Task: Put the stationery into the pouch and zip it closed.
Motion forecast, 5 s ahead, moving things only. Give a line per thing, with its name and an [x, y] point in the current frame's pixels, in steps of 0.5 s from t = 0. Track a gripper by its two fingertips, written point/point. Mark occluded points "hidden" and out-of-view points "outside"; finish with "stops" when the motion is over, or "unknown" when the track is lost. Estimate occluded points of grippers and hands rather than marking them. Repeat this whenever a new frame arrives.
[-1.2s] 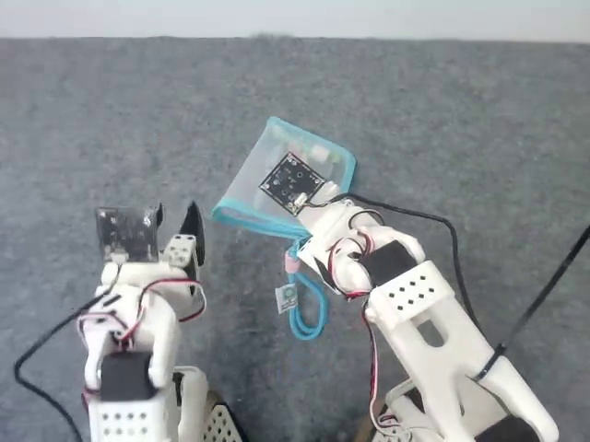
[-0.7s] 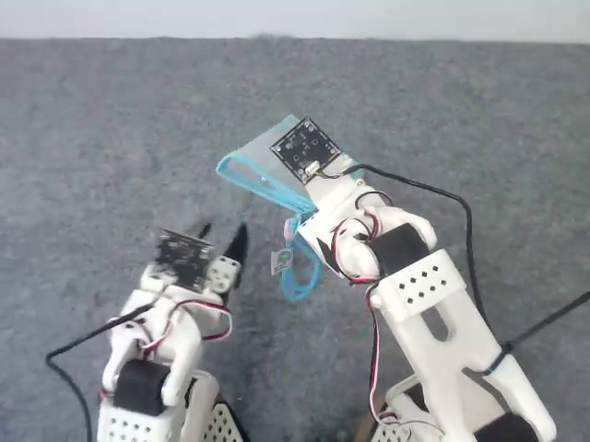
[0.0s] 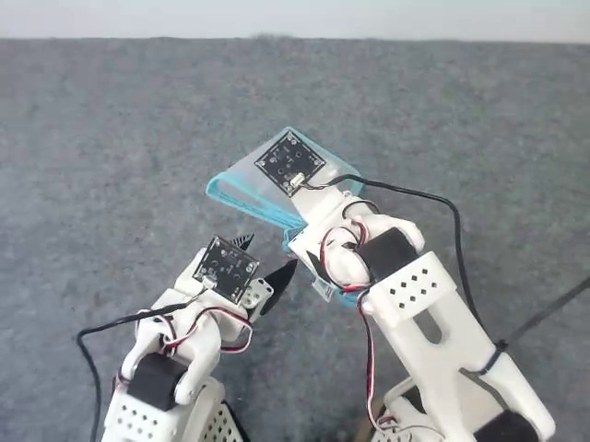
blue-trimmed mesh zipper pouch: [288, 182] [288, 183] [288, 188] [292, 191] [305, 185] [319, 183] [328, 187] [338, 195] [342, 199] [348, 209] [348, 209]
left gripper: [254, 233]/[298, 259] [252, 230]/[298, 257] [255, 230]/[287, 252] [246, 226]/[257, 239] [223, 216]/[232, 227] [211, 213]/[222, 224] [215, 216]/[232, 227] [219, 220]/[253, 232] [224, 226]/[264, 236] [247, 244]/[309, 285] [217, 220]/[256, 229]
right gripper: [303, 215]/[310, 210] [304, 215]/[310, 211] [303, 224]/[310, 220] [308, 234]/[314, 229] [330, 229]/[336, 224] [352, 224]/[359, 220] [362, 229]/[369, 226] [363, 253]/[370, 249] [360, 262]/[372, 257] [352, 250]/[382, 239] [371, 246]/[399, 235]

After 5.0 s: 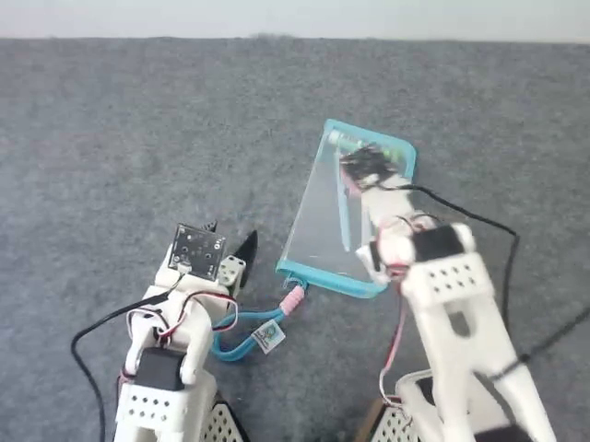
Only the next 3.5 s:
left gripper: [217, 220]/[256, 229] [192, 209]/[234, 210] [160, 195]/[209, 188] [149, 199]/[196, 192] [146, 235]/[182, 231] [142, 272]/[167, 269] [137, 288]/[157, 286] [136, 288]/[156, 286]
right gripper: [371, 246]/[399, 235] [392, 247]/[421, 240] [397, 252]/[426, 247] [408, 269]/[435, 264] [421, 281]/[445, 278] [434, 293]/[456, 293] [439, 298]/[460, 298] [439, 298]/[460, 298]

